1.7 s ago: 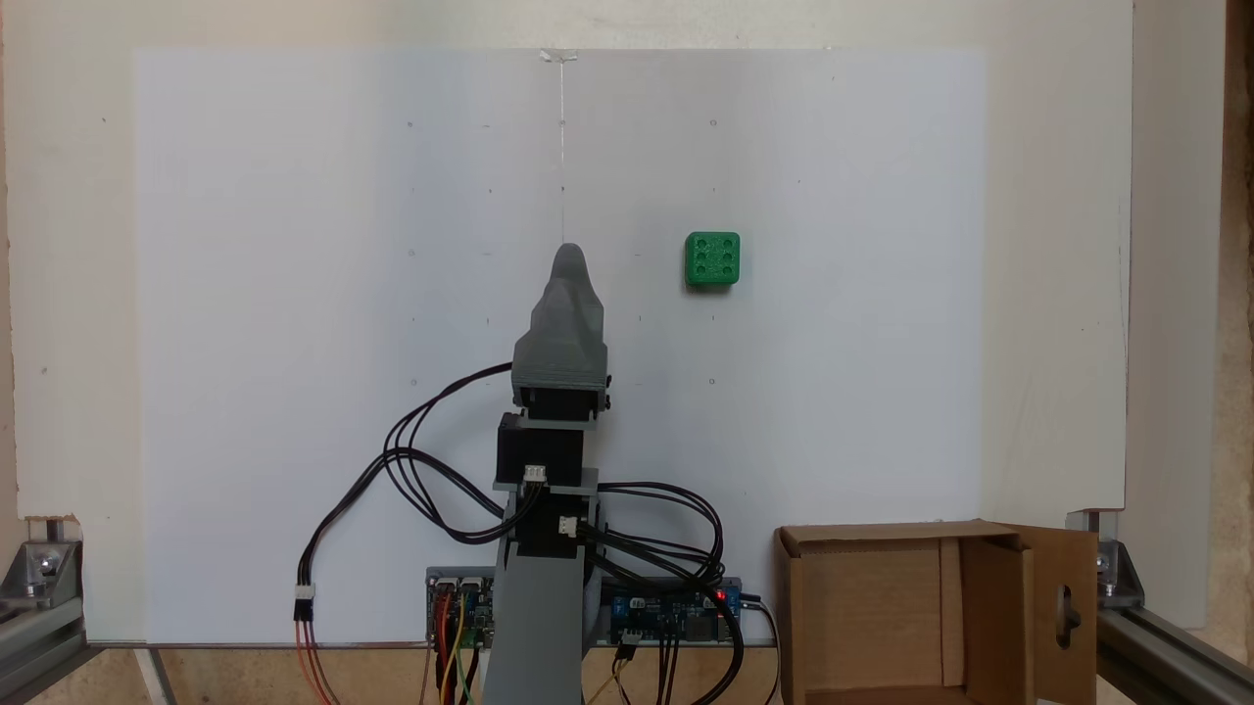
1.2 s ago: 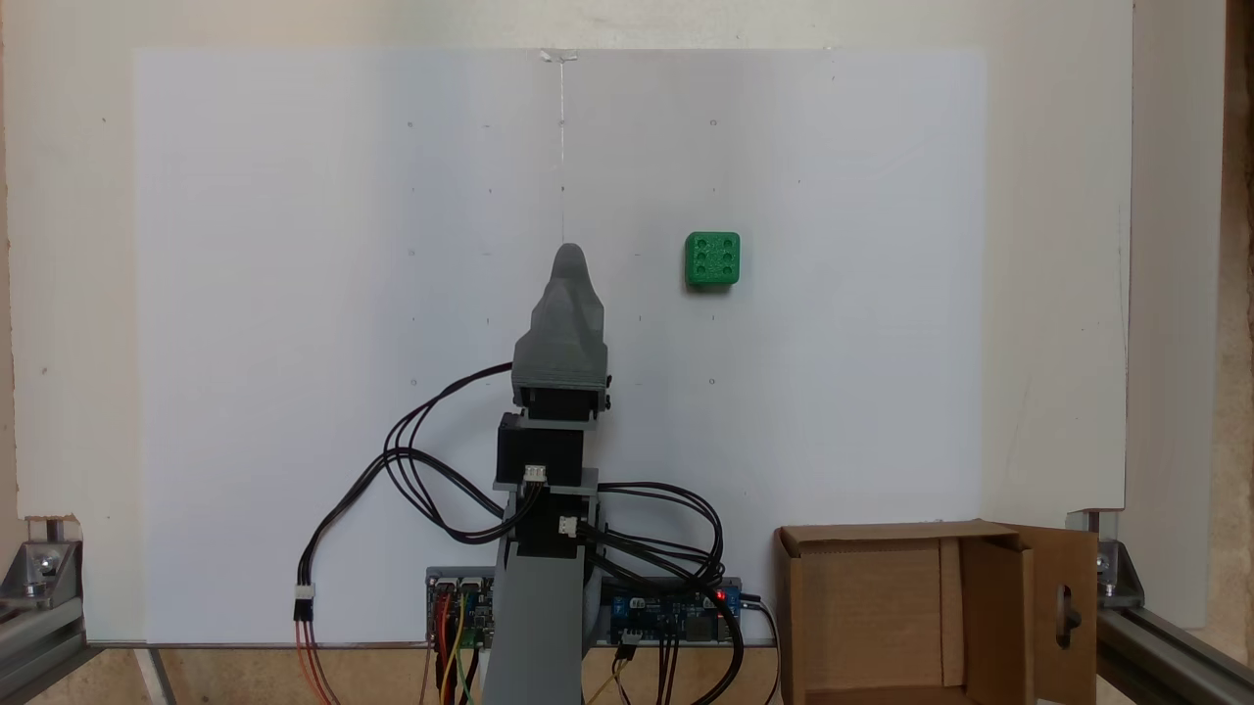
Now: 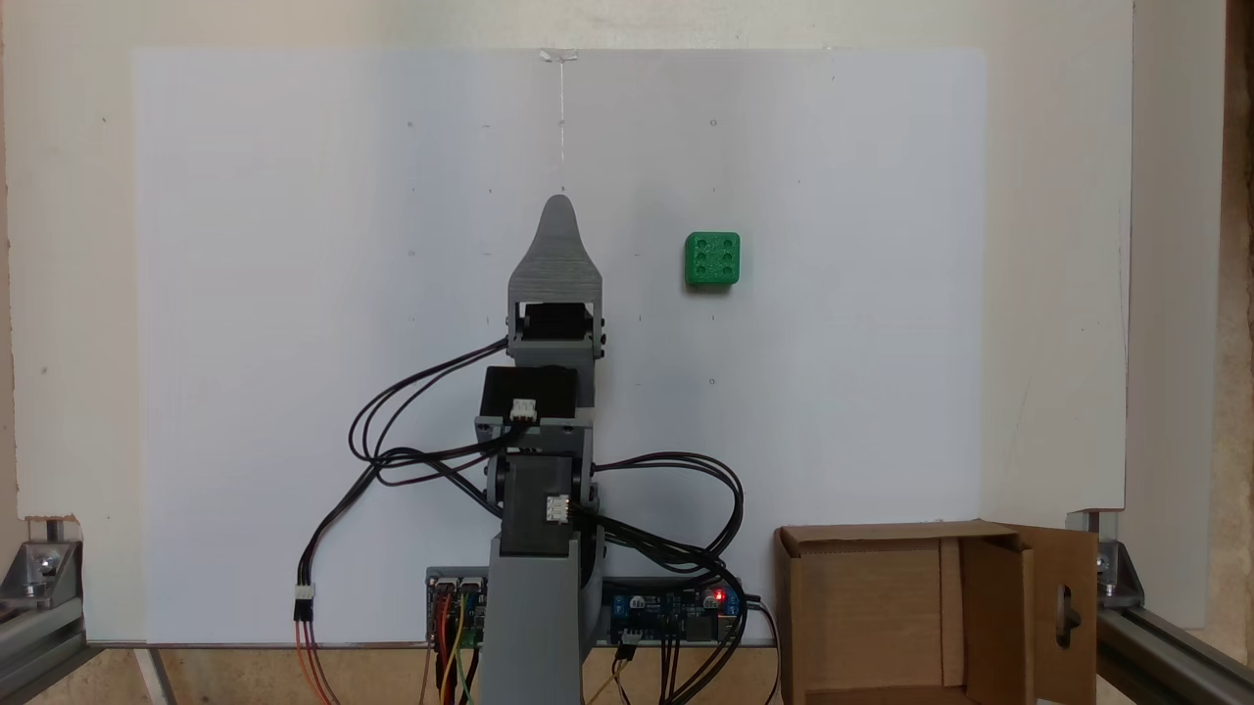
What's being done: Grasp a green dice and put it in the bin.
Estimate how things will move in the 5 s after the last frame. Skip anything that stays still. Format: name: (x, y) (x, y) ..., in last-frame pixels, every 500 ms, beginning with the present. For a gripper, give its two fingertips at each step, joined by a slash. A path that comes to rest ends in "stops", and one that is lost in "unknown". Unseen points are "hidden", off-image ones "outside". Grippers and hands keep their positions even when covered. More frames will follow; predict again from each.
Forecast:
gripper: (553, 182)/(556, 241) (648, 192)/(620, 275) (667, 238)/(637, 324) (713, 214)/(694, 304) (752, 211)/(734, 301) (720, 196)/(711, 284) (722, 188)/(714, 271) (728, 187)/(719, 268) stops

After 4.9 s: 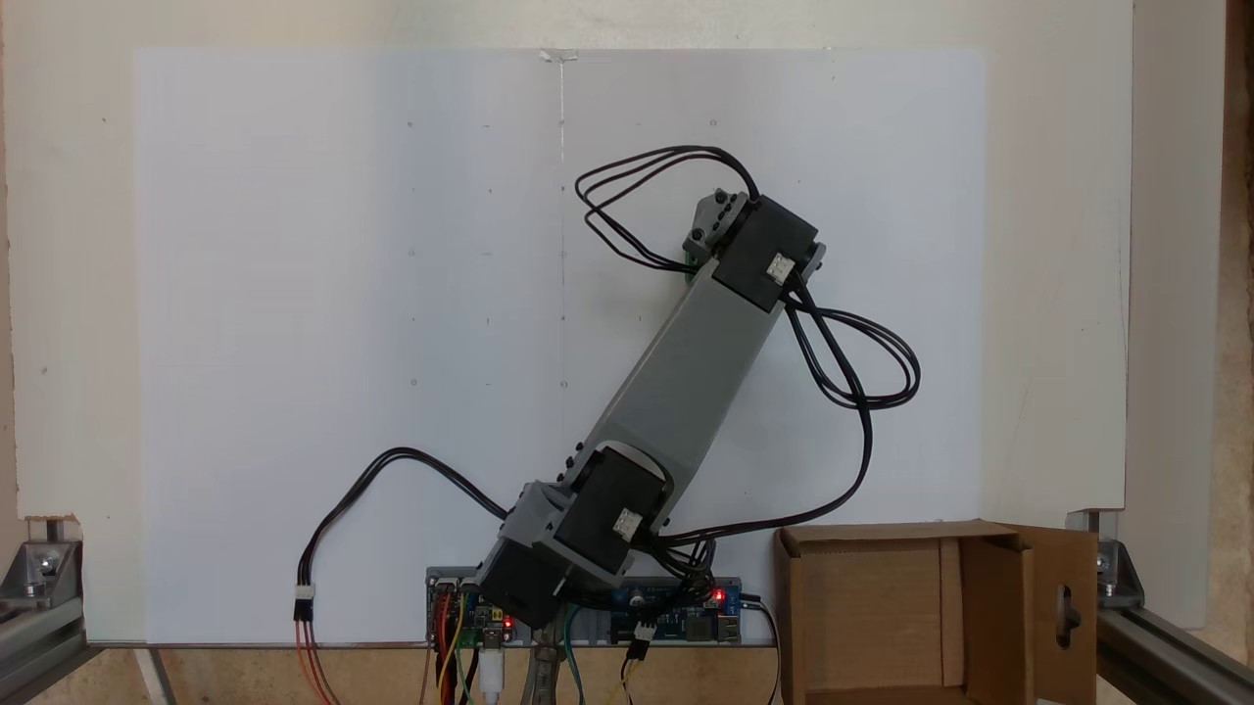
green dice: (713, 259) (713, 259) hidden hidden hidden hidden hidden (713, 259) (714, 262) hidden (868, 441)
gripper: (728, 192)/(718, 271) (735, 183)/(724, 264) (727, 193)/(716, 271) (730, 188)/(719, 266) (729, 182)/(719, 258) (727, 184)/(717, 259) (726, 200)/(718, 259) (722, 223)/(717, 259) (712, 237)/(703, 273) (761, 228)/(743, 268) (882, 351)/(846, 379)

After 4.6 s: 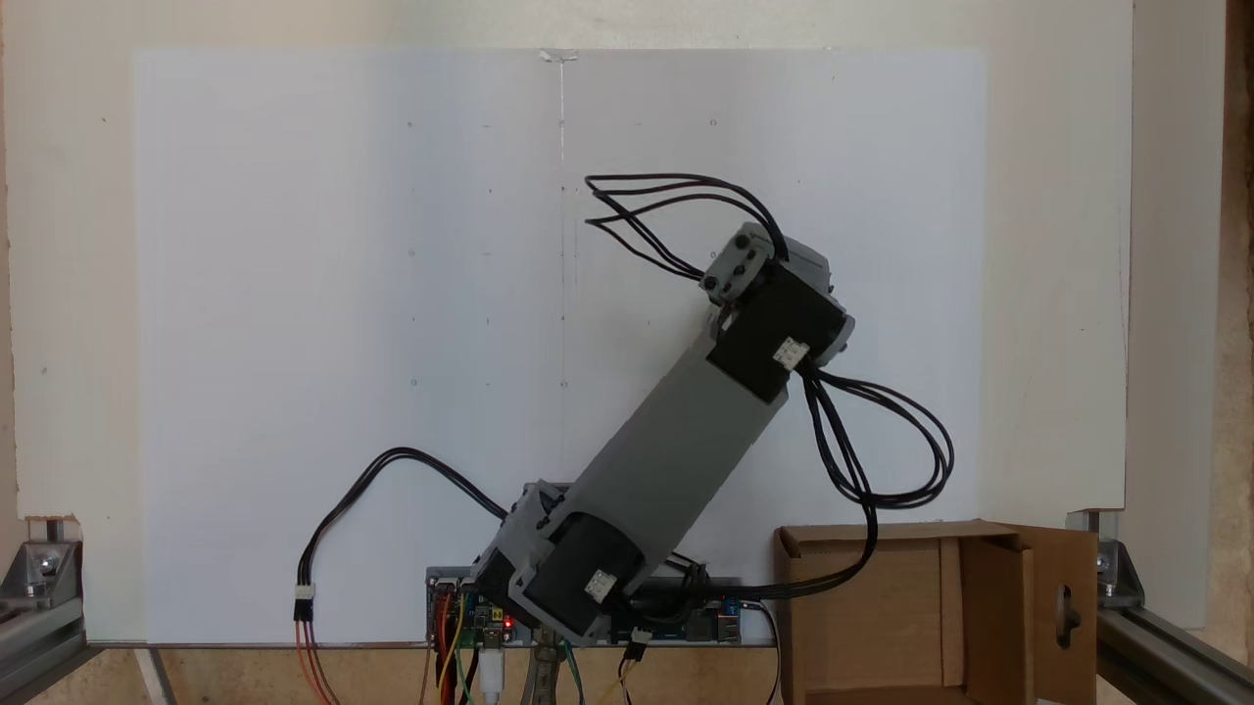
green dice: hidden (868, 441) (923, 605) (940, 601) hidden (886, 599) stops
gripper: (773, 236)/(752, 276) (917, 402)/(876, 424) (994, 602)/(948, 606) (1021, 623)/(940, 630) (1131, 510)/(1030, 531) (797, 39)/(759, 133) (547, 59)/(558, 139) (519, 101)/(538, 141) (528, 168)/(545, 192) (530, 230)/(546, 227) (533, 265)/(548, 258)

